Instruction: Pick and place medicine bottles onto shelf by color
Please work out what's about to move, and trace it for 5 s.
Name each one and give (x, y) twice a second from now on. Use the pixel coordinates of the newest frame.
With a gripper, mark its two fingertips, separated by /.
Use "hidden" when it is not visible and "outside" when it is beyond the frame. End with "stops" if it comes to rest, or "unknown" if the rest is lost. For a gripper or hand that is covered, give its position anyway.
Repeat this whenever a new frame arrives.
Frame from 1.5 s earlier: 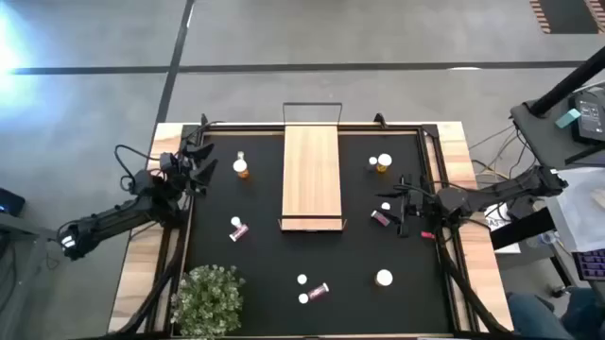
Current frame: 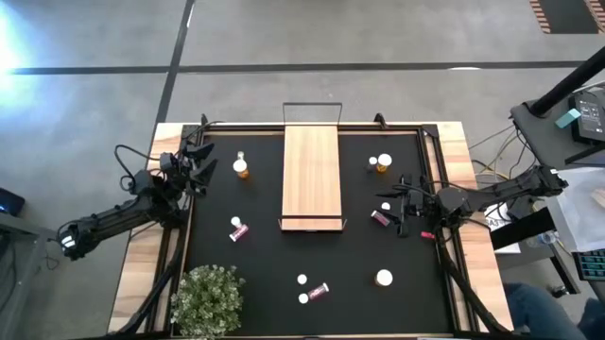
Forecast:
left gripper: (214, 144)/(217, 160) (214, 144)/(217, 160) (214, 144)/(217, 160) (214, 144)/(217, 160) (214, 144)/(217, 160) (214, 144)/(217, 160) (214, 144)/(217, 160) (214, 144)/(217, 160) (214, 144)/(217, 160) (214, 139)/(220, 154) (230, 132)/(238, 144)

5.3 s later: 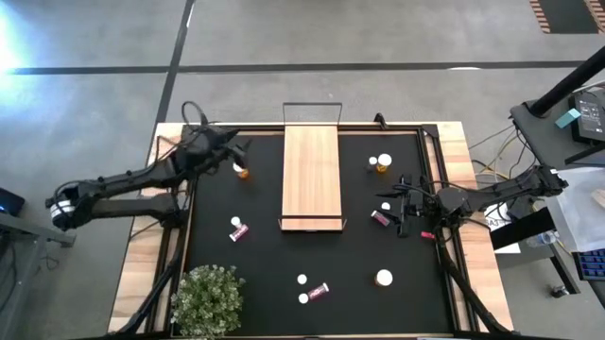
left gripper: (240, 129)/(251, 140) (249, 145)/(261, 156) (241, 158)/(254, 167) (238, 157)/(251, 166) (238, 159)/(251, 169) (237, 162)/(251, 172) (238, 165)/(249, 173) (238, 166)/(248, 173) (238, 165)/(248, 172) (252, 152)/(262, 159) (269, 145)/(279, 152)

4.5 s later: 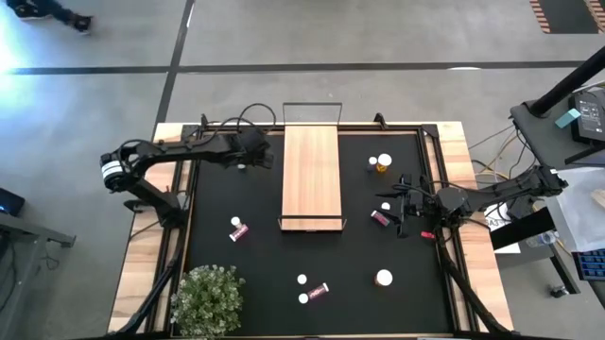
left gripper: (252, 152)/(262, 159) (269, 145)/(279, 152) (286, 139)/(296, 145) (302, 133)/(311, 140) (305, 133)/(315, 140) stops

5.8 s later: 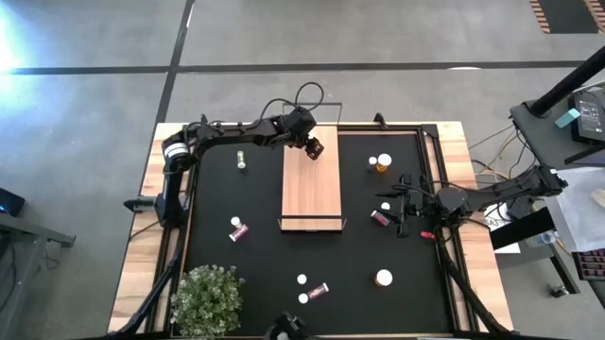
left gripper: (303, 135)/(317, 145) (289, 140)/(302, 151) (274, 144)/(287, 156) (260, 152)/(271, 165) (250, 176)/(257, 189) (245, 198)/(243, 207) (243, 217)/(228, 219) (243, 220)/(231, 222) (240, 221)/(233, 222) (243, 215)/(236, 217) (257, 199)/(250, 202)

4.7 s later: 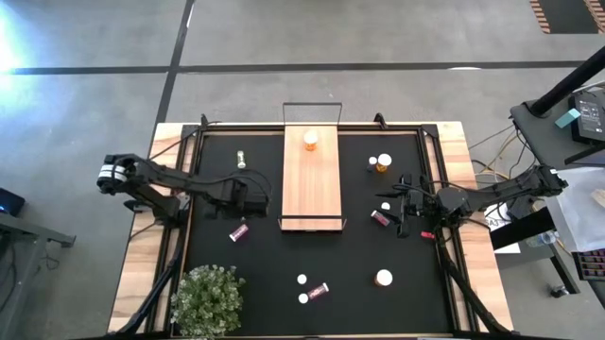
left gripper: (245, 212)/(237, 214) (265, 190)/(259, 193) (285, 168)/(280, 172) (299, 161)/(294, 165) (309, 157)/(303, 161) (312, 157)/(306, 161) (312, 157)/(306, 162) (312, 158)/(306, 162) (310, 156)/(304, 161) (312, 153)/(306, 158) (312, 152)/(307, 156)

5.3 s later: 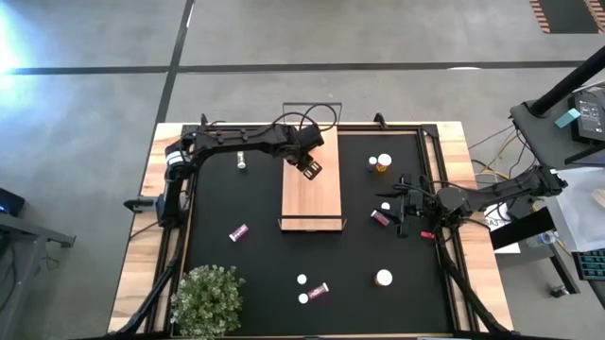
left gripper: (311, 153)/(305, 158) (311, 154)/(305, 159) (311, 154)/(305, 159) (311, 155)/(305, 160) (312, 155)/(306, 160) (313, 154)/(307, 159) (313, 154)/(307, 159) (313, 153)/(307, 159) (314, 151)/(306, 161) (299, 154)/(295, 165) (282, 157)/(282, 168)

